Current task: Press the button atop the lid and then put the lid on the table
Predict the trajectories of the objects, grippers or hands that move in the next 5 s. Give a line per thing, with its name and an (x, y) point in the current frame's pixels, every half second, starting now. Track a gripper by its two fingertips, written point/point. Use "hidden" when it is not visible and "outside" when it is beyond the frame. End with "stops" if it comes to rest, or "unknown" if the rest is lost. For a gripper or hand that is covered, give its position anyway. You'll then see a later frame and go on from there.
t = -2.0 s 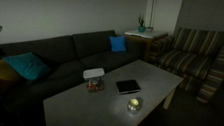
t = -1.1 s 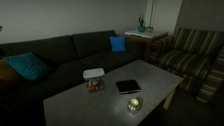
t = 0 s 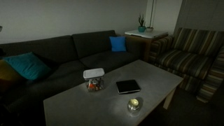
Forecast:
gripper: outside outside outside outside outside outside outside outside (57, 9)/(40, 8) (57, 7)/(40, 6) (57, 6)/(40, 6)

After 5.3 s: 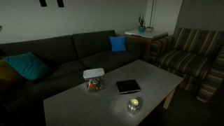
gripper: (63, 7)/(47, 7) (76, 16)/(62, 15) (80, 22)/(67, 20) (83, 29)/(71, 28) (95, 48)/(85, 47) (97, 49)/(86, 48) (95, 53)/(85, 52) (94, 61)/(84, 59) (92, 68)/(86, 66) (91, 68)/(91, 68) (94, 71)/(94, 71)

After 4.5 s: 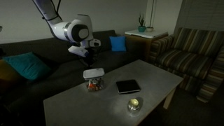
white push-button lid: (94, 73) (94, 73) (95, 73) (98, 75) (100, 77) stops
clear snack container: (95, 82) (95, 82) (96, 82) (99, 84) (100, 85) stops
gripper: (91, 68)/(91, 68) (94, 71)/(94, 71) (96, 72)/(96, 72) (100, 74)/(100, 74) (101, 76)/(101, 76) (100, 75)/(100, 75) (98, 68)/(98, 68) (102, 69)/(97, 67) (106, 73)/(98, 70) (104, 78)/(96, 74) (102, 78)/(94, 73)

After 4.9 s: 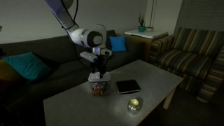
gripper: (102, 78)/(94, 73) (102, 77)/(95, 73) (102, 78)/(95, 73) (102, 77)/(95, 73) (103, 77)/(96, 73) (105, 75)/(98, 71) (108, 75)/(100, 71) (108, 77)/(100, 73) (107, 76)/(101, 73) (106, 75)/(101, 73) (103, 74)/(99, 72)

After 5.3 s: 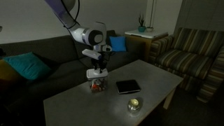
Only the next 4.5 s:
white push-button lid: (97, 73) (100, 68) (108, 67) (113, 75) (113, 84) (111, 92) (110, 98) stops
gripper: (101, 72)/(97, 70) (103, 66)/(99, 64) (111, 64)/(106, 62) (121, 72)/(115, 70) (116, 88)/(110, 84) (114, 97)/(109, 93) (113, 98)/(109, 94) (115, 96)/(108, 90) (121, 84)/(113, 78) (123, 74)/(115, 69)

